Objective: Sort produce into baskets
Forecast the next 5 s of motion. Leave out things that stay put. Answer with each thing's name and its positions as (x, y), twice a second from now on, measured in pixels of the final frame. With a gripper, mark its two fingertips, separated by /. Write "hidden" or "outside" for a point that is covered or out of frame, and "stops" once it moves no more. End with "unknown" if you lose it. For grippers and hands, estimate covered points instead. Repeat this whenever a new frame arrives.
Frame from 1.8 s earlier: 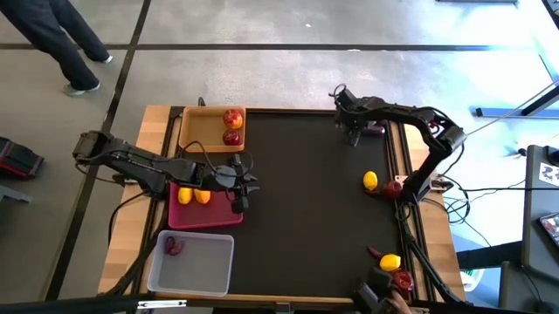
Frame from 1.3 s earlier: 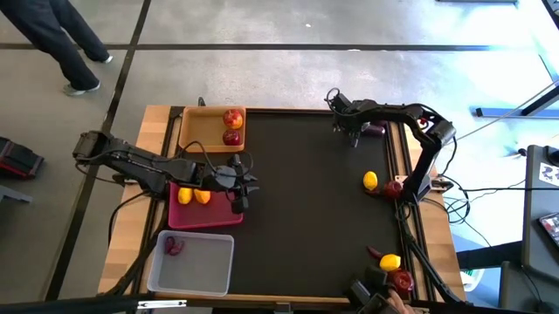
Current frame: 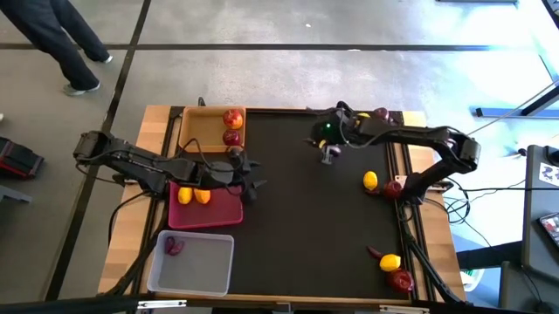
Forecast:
large purple eggplant: (327, 147) (297, 158) (278, 174) (274, 182) (266, 190) (243, 214) (217, 238) (197, 250) hidden hidden hidden
left gripper: (261, 164)/(267, 181) (264, 163)/(272, 180) (269, 169)/(272, 190) (274, 177)/(277, 194) (271, 186)/(274, 198) (250, 209)/(248, 220) (222, 234)/(218, 243) (202, 245)/(198, 255) (189, 248)/(186, 257) (185, 246)/(183, 256) (187, 243)/(183, 258)
right gripper: (320, 150)/(323, 140) (292, 162)/(293, 153) (276, 177)/(276, 168) (272, 185)/(272, 175) (287, 192)/(286, 176) (308, 197)/(307, 180) stops

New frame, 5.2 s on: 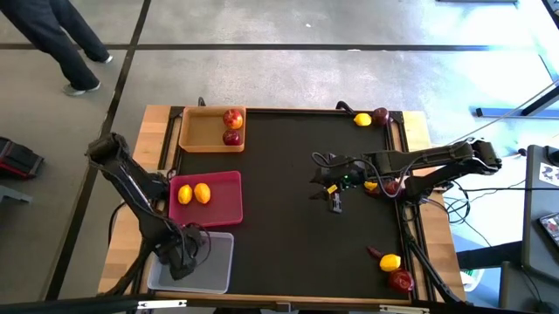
yellow lemon: (370, 181) (370, 181) (370, 181) (370, 181) (370, 181) (369, 182) (308, 179) (302, 185) (292, 192) (288, 193) (286, 190)
left gripper: (188, 242)/(183, 258) (207, 227)/(200, 247) (224, 210)/(223, 231) (233, 200)/(236, 220) (236, 195)/(241, 215) (237, 193)/(245, 212) (247, 191)/(253, 210) (260, 186)/(264, 208) (273, 181)/(279, 207) (279, 180)/(282, 207) (283, 180)/(286, 204)
right gripper: (308, 198)/(309, 181) (334, 184)/(338, 168) (357, 185)/(361, 167) (363, 188)/(368, 170) (365, 188)/(369, 172) (361, 187)/(366, 173) (327, 184)/(328, 171) (304, 193)/(302, 179) (295, 201)/(292, 186) (291, 202)/(288, 187) (288, 200)/(287, 183)

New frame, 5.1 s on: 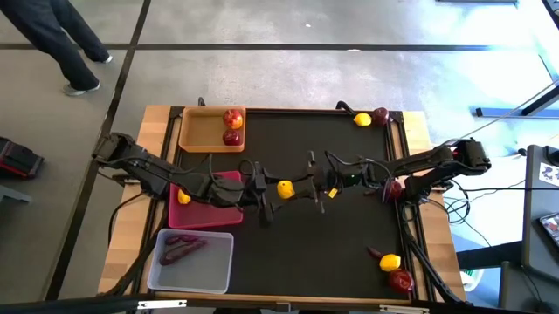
yellow lemon: (286, 189) (286, 190) (286, 190) (262, 189) (239, 188) (216, 188) (213, 188) (211, 188) hidden (211, 189) hidden
left gripper: (284, 180)/(287, 202) (286, 181)/(289, 198) (287, 182)/(291, 194) (264, 182)/(267, 194) (241, 182)/(243, 194) (218, 181)/(218, 194) (215, 181)/(215, 195) (216, 179)/(215, 197) (224, 175)/(226, 195) (234, 170)/(238, 185) (234, 162)/(242, 176)
right gripper: (287, 199)/(286, 181) (288, 200)/(287, 181) (289, 201)/(287, 181) (297, 200)/(296, 181) (304, 199)/(305, 181) (312, 198)/(314, 181) (312, 198)/(314, 181) (313, 195)/(316, 177) (323, 177)/(329, 159) (341, 141)/(351, 126) (352, 126)/(362, 112)

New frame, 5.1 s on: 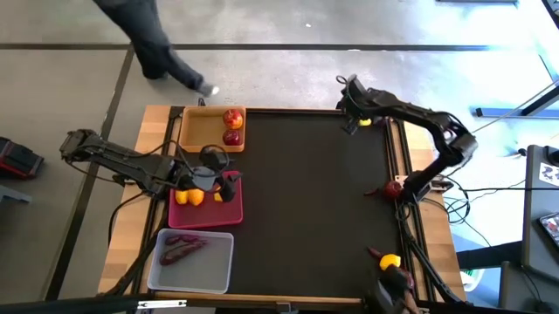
yellow lemon: (362, 120) (362, 120) (362, 120) (329, 129) (308, 154) (286, 179) (272, 195) (268, 197) (260, 199) (229, 193) (224, 191)
left gripper: (234, 160)/(242, 174) (234, 160)/(242, 173) (234, 160)/(242, 173) (235, 160)/(243, 173) (246, 169)/(248, 186) (257, 179)/(254, 200) (265, 186)/(258, 208) (267, 188)/(260, 208) (260, 191)/(255, 208) (231, 186)/(229, 201) (225, 184)/(223, 199)
right gripper: (354, 125)/(364, 110) (358, 126)/(366, 113) (359, 126)/(365, 113) (328, 136)/(331, 122) (308, 161)/(309, 147) (288, 186)/(286, 171) (275, 203)/(271, 187) (272, 205)/(268, 189) (287, 209)/(284, 188) (294, 209)/(294, 188) (295, 208)/(295, 188)

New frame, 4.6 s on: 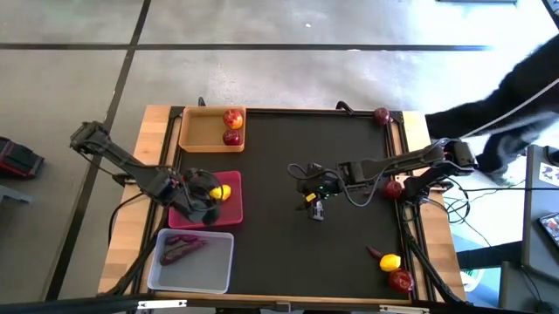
left gripper: (224, 185)/(223, 200) (225, 184)/(223, 199) (224, 182)/(222, 200) (225, 181)/(225, 202) (229, 183)/(233, 203) (230, 183)/(235, 202) (230, 183)/(235, 202) (230, 183)/(235, 202) (230, 183)/(235, 202) (233, 183)/(239, 203) (248, 185)/(252, 205)
right gripper: (295, 208)/(295, 188) (295, 208)/(295, 188) (295, 208)/(295, 187) (301, 204)/(301, 184) (317, 196)/(319, 177) (353, 193)/(355, 175) (366, 196)/(367, 181) (370, 197)/(369, 185) (368, 196)/(366, 188) (349, 194)/(348, 187) (314, 195)/(313, 189)

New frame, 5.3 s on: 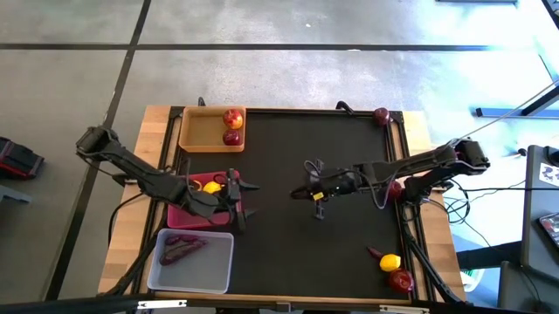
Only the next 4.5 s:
small purple eggplant: (294, 194) (277, 200) (273, 200) (266, 203) (230, 229) hidden hidden hidden hidden (201, 243)
left gripper: (260, 188)/(257, 211) (273, 188)/(266, 212) (275, 193)/(271, 206) (270, 199)/(268, 205) (235, 227)/(232, 232) (209, 240)/(205, 245) (204, 239)/(200, 244) (205, 232)/(200, 246) (229, 213)/(227, 228) (232, 207)/(233, 222)
right gripper: (292, 197)/(291, 192) (274, 202)/(273, 197) (271, 204)/(271, 196) (278, 208)/(278, 194) (286, 209)/(286, 194) (287, 210)/(287, 194) (287, 210)/(287, 194) (289, 210)/(288, 194) (327, 200)/(328, 183) (362, 185)/(365, 168)

